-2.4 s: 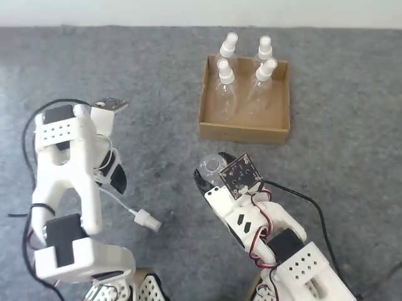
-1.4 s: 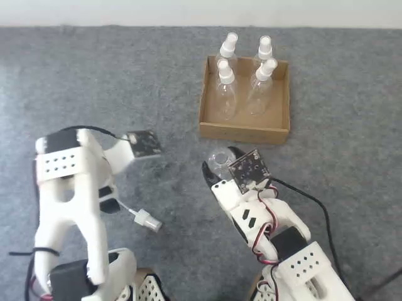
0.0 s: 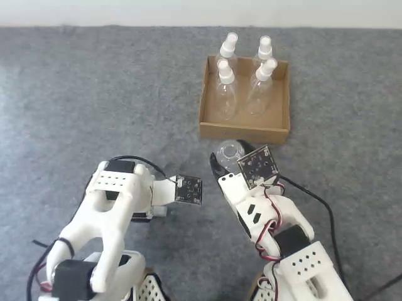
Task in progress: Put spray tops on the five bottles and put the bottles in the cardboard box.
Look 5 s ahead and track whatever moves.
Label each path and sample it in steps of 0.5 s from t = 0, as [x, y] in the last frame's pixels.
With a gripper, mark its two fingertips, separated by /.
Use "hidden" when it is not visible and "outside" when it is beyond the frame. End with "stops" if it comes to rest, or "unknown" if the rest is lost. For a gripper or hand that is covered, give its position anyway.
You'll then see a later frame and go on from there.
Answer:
white spray top with tube: [148, 212] [144, 205] [140, 198] [143, 199] [144, 195] [143, 181] [142, 169] [138, 147] [135, 123] [145, 103] [176, 95]
left gripper: [139, 206]/[139, 220] [135, 201]/[138, 215] [131, 197]/[137, 209] [134, 198]/[140, 211] [135, 193]/[140, 206] [132, 183]/[139, 194] [136, 172]/[146, 181] [136, 149]/[150, 154] [132, 125]/[149, 128] [139, 105]/[158, 107] [167, 95]/[190, 98]

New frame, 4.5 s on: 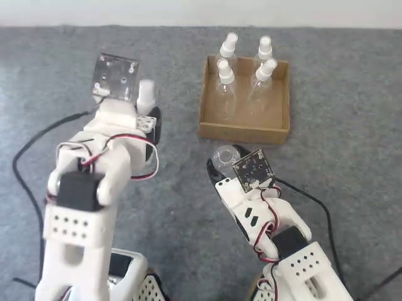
clear plastic bottle: [225, 162] [225, 162] [224, 163] [222, 164] [222, 164] [222, 164] [221, 166] [221, 165] [226, 162] [230, 160] [233, 158]
white spray top with tube: [145, 103] [176, 95] [194, 101] [212, 106] [218, 105] [225, 107] [225, 107] [217, 114] [225, 129] [231, 137] [236, 147]
left gripper: [139, 105]/[158, 107] [167, 95]/[190, 98] [185, 99]/[208, 104] [204, 102]/[226, 110] [210, 101]/[233, 110] [217, 102]/[239, 110] [217, 102]/[239, 111] [209, 111]/[229, 118] [217, 128]/[236, 136] [222, 135]/[241, 147] [223, 142]/[243, 166]
right gripper: [209, 158]/[232, 145] [209, 158]/[232, 145] [207, 159]/[230, 146] [205, 161]/[228, 146] [204, 161]/[227, 147] [204, 161]/[227, 147] [204, 162]/[227, 147] [205, 161]/[227, 147] [209, 157]/[234, 143] [214, 153]/[240, 141] [216, 150]/[244, 139]

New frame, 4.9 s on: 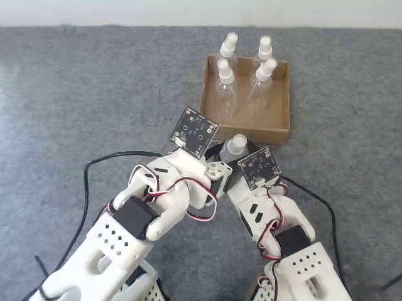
clear plastic bottle: [233, 158] [233, 158] [234, 157] [234, 157] [240, 155] [257, 143] [276, 128] [283, 117] [281, 109] [278, 103] [276, 104]
white spray top with tube: [236, 147] [236, 146] [237, 146] [237, 146] [243, 143] [263, 132] [285, 117] [293, 104] [290, 92] [288, 82] [284, 83]
left gripper: [224, 142]/[243, 164] [219, 141]/[243, 171] [189, 131]/[221, 150] [142, 130]/[178, 133] [122, 135]/[157, 134] stops
right gripper: [216, 150]/[244, 139] [217, 150]/[245, 139] [217, 150]/[245, 139] [217, 150]/[245, 139] [223, 147]/[252, 137] [240, 133]/[272, 126] [258, 115]/[294, 112] [265, 104]/[302, 102] [265, 97]/[300, 95] [265, 91]/[297, 90] [263, 92]/[294, 91]

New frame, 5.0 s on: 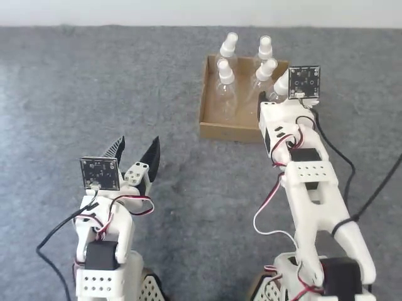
clear plastic bottle: [276, 104] [273, 108] [271, 108] [271, 108] [271, 109] [271, 110] [275, 112] [276, 113] stops
white spray top with tube: [284, 83] [280, 87] [279, 87] [279, 87] [279, 89] [279, 90] [284, 92] stops
right gripper: [263, 92]/[294, 91] [260, 96]/[290, 95] [259, 97]/[289, 95] [259, 97]/[289, 95] [259, 99]/[289, 97] [259, 100]/[289, 98] [263, 101]/[298, 98] [264, 101]/[306, 99] [266, 101]/[309, 99] [267, 102]/[310, 100] [267, 105]/[307, 103]

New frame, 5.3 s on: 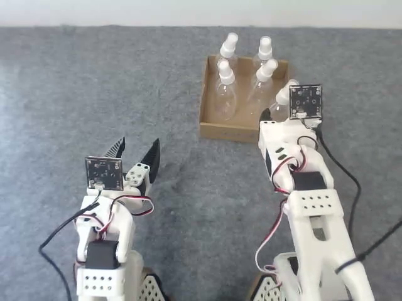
left gripper: [124, 136]/[159, 138] [124, 136]/[159, 138] [124, 136]/[159, 138] [124, 136]/[159, 138] [124, 136]/[159, 138] [124, 136]/[159, 138] [124, 136]/[159, 138] [124, 136]/[159, 138] [124, 136]/[159, 138] [129, 140]/[163, 142] [133, 148]/[166, 150]
right gripper: [268, 108]/[303, 106] [270, 110]/[296, 109] [274, 110]/[285, 110] [269, 115]/[279, 114] [270, 115]/[281, 113] [272, 115]/[282, 112] [273, 114]/[284, 112] [268, 133]/[278, 131] [263, 151]/[271, 150] [263, 182]/[273, 181] [264, 206]/[274, 205]

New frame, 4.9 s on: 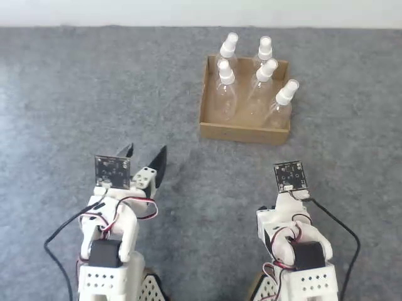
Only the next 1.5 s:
left gripper: [133, 143]/[166, 145] [133, 168]/[165, 171] [131, 188]/[162, 191] [120, 189]/[151, 189]

